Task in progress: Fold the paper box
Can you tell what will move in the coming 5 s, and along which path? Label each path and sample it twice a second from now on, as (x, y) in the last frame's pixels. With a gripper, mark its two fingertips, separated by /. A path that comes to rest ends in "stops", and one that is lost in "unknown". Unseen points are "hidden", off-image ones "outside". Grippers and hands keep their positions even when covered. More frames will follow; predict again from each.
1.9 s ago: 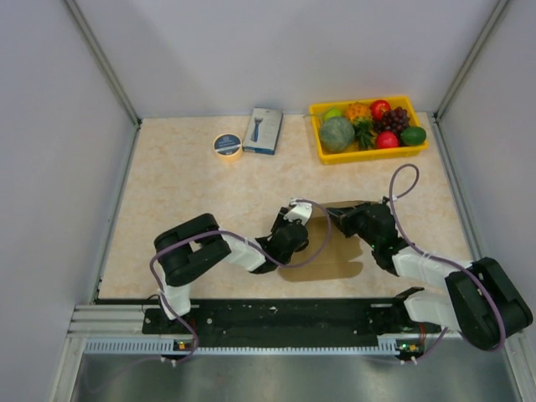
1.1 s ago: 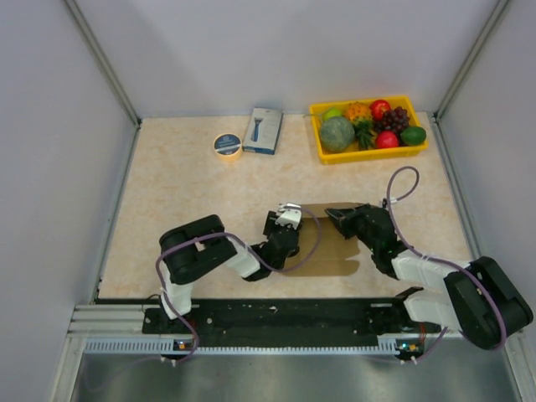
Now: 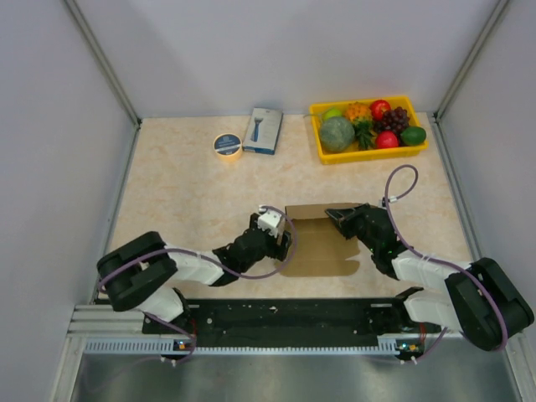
robot's left gripper: (272, 228)/(291, 239) (279, 213)/(293, 218) (281, 210)/(291, 212) (282, 211)/(285, 211) (266, 222)/(293, 229) (276, 225)/(297, 232) (278, 211)/(294, 215) (286, 209)/(286, 209) (282, 212)/(282, 212) (262, 220)/(281, 222) (263, 225)/(282, 230)

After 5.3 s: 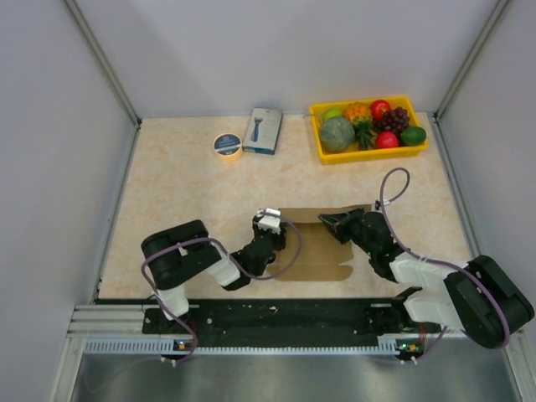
brown cardboard box: (314, 240) (315, 238) (317, 235) (310, 240) (305, 243) (301, 242) (297, 242) stops
robot's left gripper: (271, 220)/(285, 223) (281, 210)/(281, 210) (283, 207)/(283, 207) (259, 223)/(272, 220) (247, 233)/(264, 232) (254, 225)/(276, 220) (266, 213)/(289, 212) (267, 200)/(295, 214) (250, 199)/(277, 207) (249, 205)/(270, 204) (261, 208)/(270, 207)
robot's right gripper: (321, 216)/(321, 216) (322, 214)/(322, 214) (324, 212)/(324, 212) (320, 215)/(320, 215) (312, 219)/(315, 226) (311, 221)/(327, 232) (316, 223)/(332, 227) (322, 227)/(337, 233) (322, 230)/(335, 239) (324, 222)/(338, 229) (327, 222)/(334, 226)

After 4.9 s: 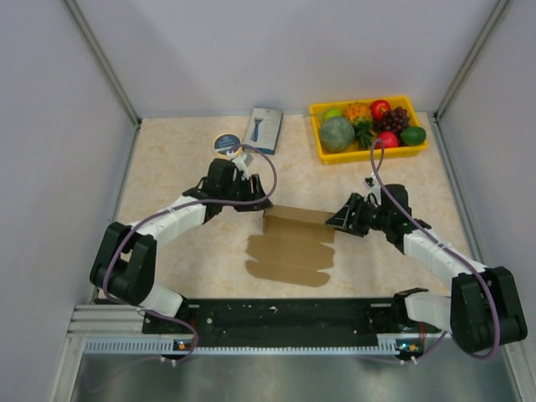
brown cardboard box: (292, 241) (293, 242) (294, 242) (294, 241) (294, 240) (290, 238) (290, 236) (291, 235) (291, 235) (287, 231) (283, 215)
robot's left gripper: (261, 206)/(271, 205) (265, 212)/(270, 211) (265, 212)/(270, 212) (265, 212)/(270, 212) (264, 212)/(269, 211) (245, 215)/(264, 216) (246, 226)/(260, 230) (251, 214)/(268, 218) (258, 212)/(263, 213) (256, 207)/(256, 207) (244, 196)/(244, 196)
robot's right gripper: (327, 222)/(335, 226) (327, 222)/(337, 226) (320, 218)/(333, 219) (313, 216)/(322, 219) (316, 215)/(316, 215) (314, 213)/(314, 213) (313, 211)/(314, 212) (314, 210)/(315, 211) (314, 210)/(317, 214) (335, 216)/(350, 222) (334, 220)/(340, 225)

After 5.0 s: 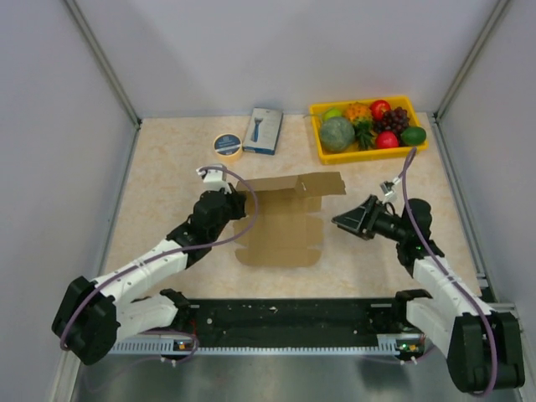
brown cardboard box: (283, 214) (291, 219) (292, 217) (292, 215) (292, 218) (292, 221) (289, 223) (287, 224) (281, 233) (280, 240) (276, 243)
robot's left gripper: (244, 196)/(244, 196) (256, 199)/(256, 199) (257, 198)/(258, 198) (259, 196)/(259, 196) (261, 198)/(261, 198) (258, 197)/(258, 197) (256, 201)/(256, 201) (250, 199)/(251, 199) (251, 207)/(251, 207) (255, 211)/(256, 211) (256, 212)/(257, 212)
robot's right gripper: (333, 218)/(338, 223) (327, 204)/(326, 208) (323, 207)/(322, 210) (319, 205)/(317, 208) (317, 207)/(316, 209) (315, 207)/(315, 207) (326, 223)/(335, 226) (344, 221)/(361, 213) (344, 186)/(358, 186) (319, 220)/(322, 212) (304, 238)/(309, 226)

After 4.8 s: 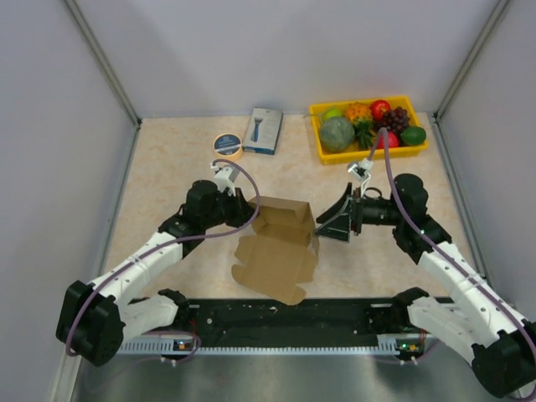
brown cardboard box: (277, 243) (275, 243) (273, 240) (283, 242) (291, 243) (289, 241) (281, 244) (285, 252) (286, 255) stops
robot's left gripper: (257, 213)/(258, 213) (254, 214)/(254, 214) (249, 217)/(249, 217) (244, 216)/(249, 215) (235, 210)/(254, 213) (247, 217)/(264, 220) (254, 219)/(254, 219) (254, 226)/(267, 228) (251, 229)/(269, 233) (248, 230)/(263, 233) (251, 235)/(254, 236)
robot's right gripper: (313, 231)/(316, 220) (299, 232)/(310, 220) (293, 225)/(311, 215) (305, 201)/(305, 201) (311, 201)/(311, 201) (311, 205)/(311, 205) (314, 222)/(314, 222) (323, 230)/(323, 230) (318, 234)/(318, 234) (316, 236)/(316, 236) (314, 239)/(314, 239)

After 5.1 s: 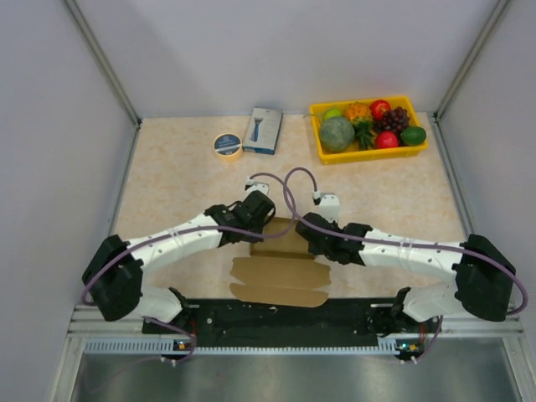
robot's left gripper: (254, 234)/(255, 234) (258, 238)/(258, 238) (249, 237)/(270, 242) (251, 233)/(261, 235) (255, 238)/(255, 238) (255, 238)/(256, 238) (250, 231)/(270, 233) (244, 234)/(267, 236) (238, 226)/(263, 229) (255, 219)/(257, 218) (259, 233)/(259, 233)
robot's right gripper: (314, 241)/(314, 241) (316, 247)/(316, 247) (313, 247)/(313, 247) (312, 247)/(312, 247) (312, 248)/(312, 248) (312, 248)/(312, 248) (305, 238)/(310, 238) (299, 238)/(316, 236) (296, 240)/(318, 234) (304, 216)/(306, 216) (295, 229)/(295, 229)

